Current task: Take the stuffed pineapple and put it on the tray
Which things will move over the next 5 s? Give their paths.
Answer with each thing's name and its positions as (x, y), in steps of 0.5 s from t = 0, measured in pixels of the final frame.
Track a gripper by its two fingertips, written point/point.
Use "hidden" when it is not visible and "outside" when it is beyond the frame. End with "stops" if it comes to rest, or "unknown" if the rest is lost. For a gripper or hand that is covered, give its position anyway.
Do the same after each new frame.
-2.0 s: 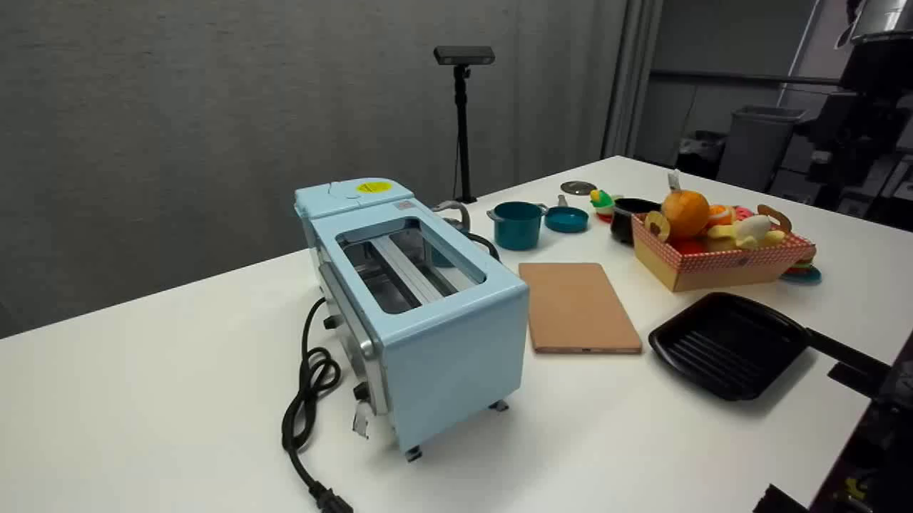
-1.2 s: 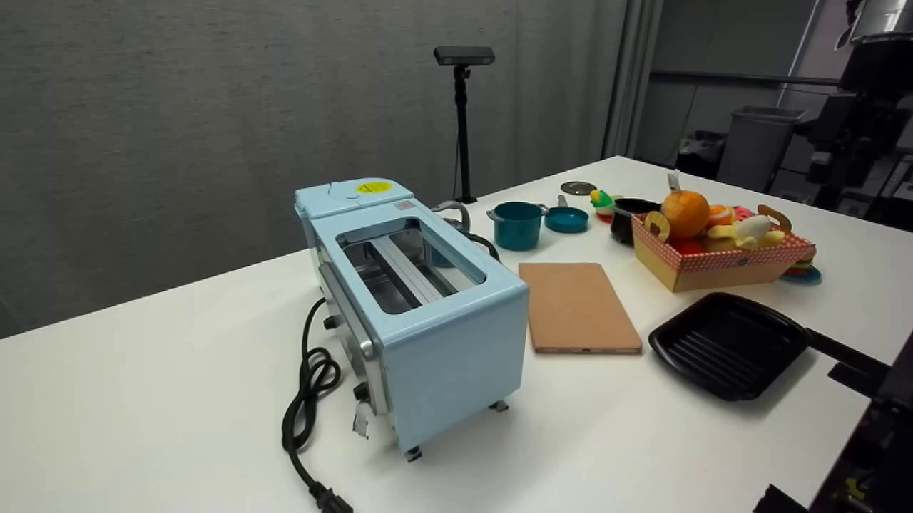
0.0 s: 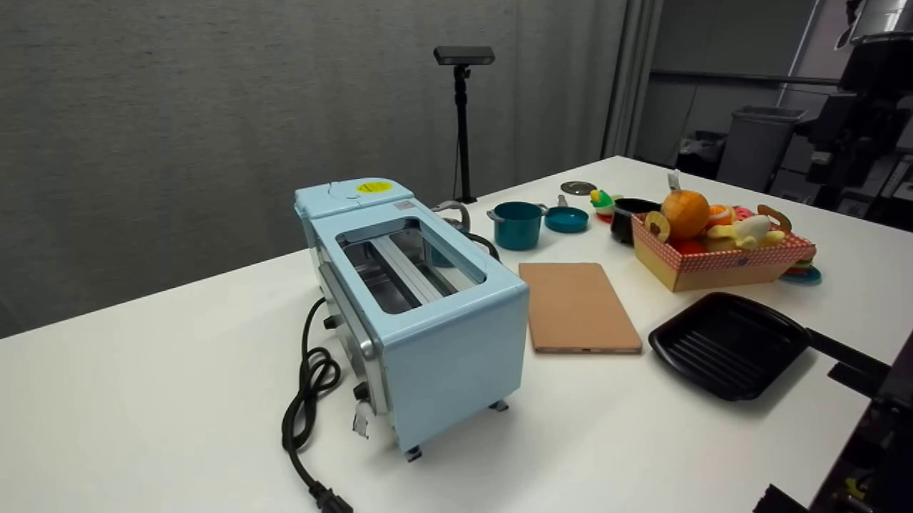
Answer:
black robot gripper: (817, 208)/(833, 208) (817, 208)/(833, 208) (817, 208)/(833, 208) (812, 206)/(830, 206) (777, 175)/(804, 179) (743, 144)/(778, 152) (705, 130)/(745, 139) (675, 149)/(715, 155) (659, 167)/(699, 172) (654, 176)/(694, 181) (661, 182)/(701, 187)

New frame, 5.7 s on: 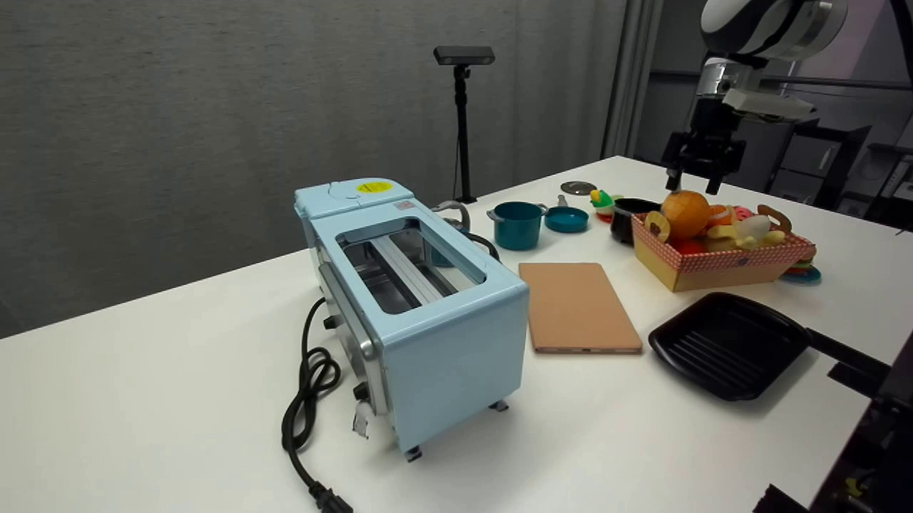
stuffed pineapple: (685, 214) (685, 214) (685, 214) (685, 214) (696, 219) (721, 239) (746, 253) (741, 250) (737, 246) (734, 253) (733, 279)
black robot gripper: (671, 190)/(710, 195) (665, 185)/(705, 191) (631, 188)/(670, 192) (619, 200)/(658, 203) (644, 205)/(685, 208) (682, 223)/(726, 226) (711, 237)/(756, 240) (725, 233)/(757, 233) (738, 229)/(757, 226) (748, 232)/(760, 226) (750, 247)/(766, 243)

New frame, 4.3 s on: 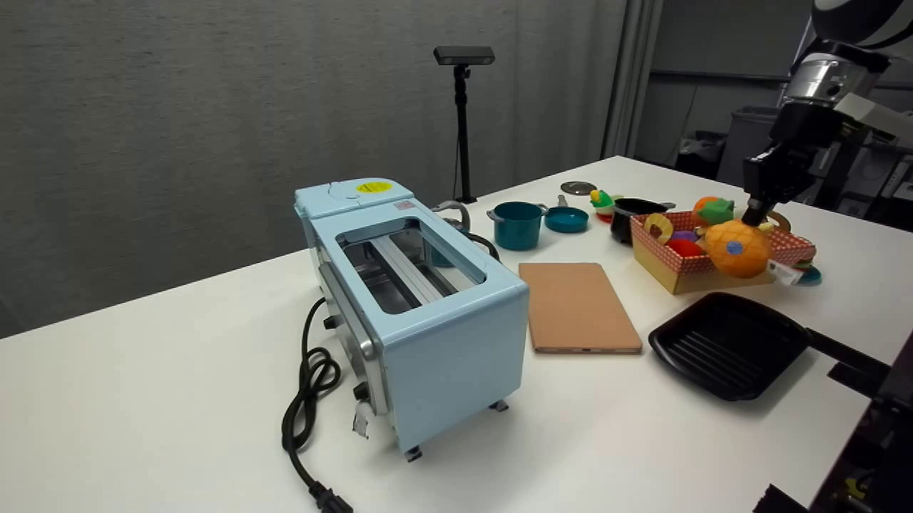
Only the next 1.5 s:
stuffed pineapple: (735, 244) (734, 270) (733, 297) (732, 318)
black robot gripper: (747, 227)/(758, 221) (750, 242)/(764, 237) (752, 257)/(771, 253) (753, 269)/(776, 266)

